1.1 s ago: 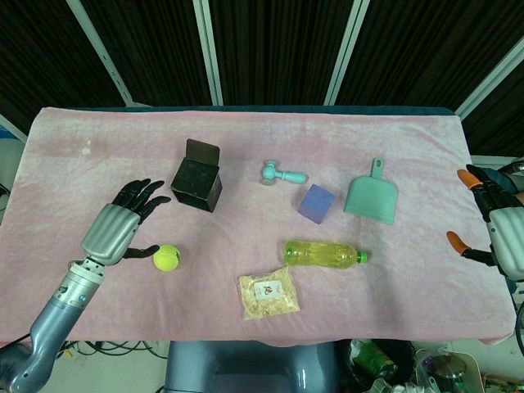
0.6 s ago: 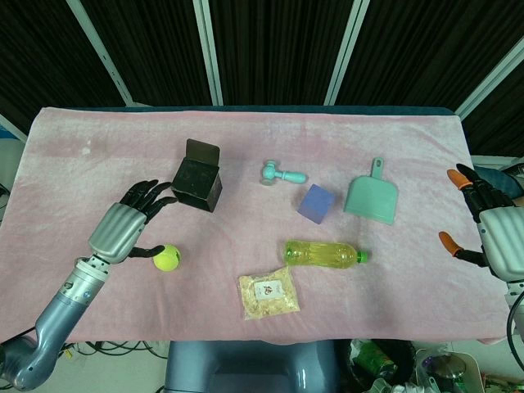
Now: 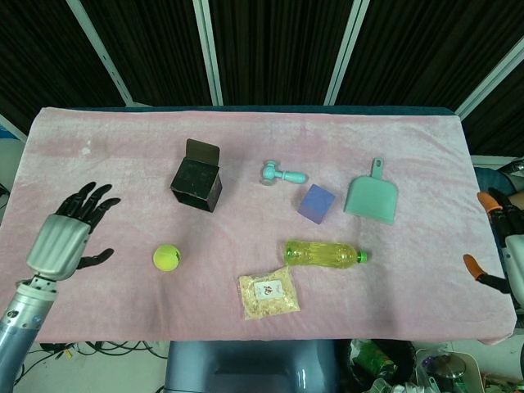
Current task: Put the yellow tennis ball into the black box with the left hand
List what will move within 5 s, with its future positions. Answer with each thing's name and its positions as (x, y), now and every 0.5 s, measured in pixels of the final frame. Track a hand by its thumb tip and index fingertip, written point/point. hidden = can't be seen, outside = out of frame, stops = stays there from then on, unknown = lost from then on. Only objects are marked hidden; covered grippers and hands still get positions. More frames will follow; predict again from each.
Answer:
yellow tennis ball: (167, 258) (167, 258) (167, 258) (167, 258) (168, 255) (183, 233) (189, 208) (188, 201) hidden hidden (193, 186)
left robot hand: (113, 251)/(120, 200) (95, 282)/(101, 236) (107, 299)/(115, 279) (135, 299)/(142, 288) (154, 290)/(160, 282) (171, 269)/(175, 263) (185, 239)/(187, 234) (197, 225)/(198, 219) (200, 217)/(200, 211) (198, 220)/(200, 213) (189, 235)/(195, 226)
right robot hand: (465, 255)/(478, 193) (460, 296)/(470, 241) (449, 316)/(453, 264) (448, 317)/(451, 266) (450, 314)/(454, 262) (451, 312)/(455, 261) stops

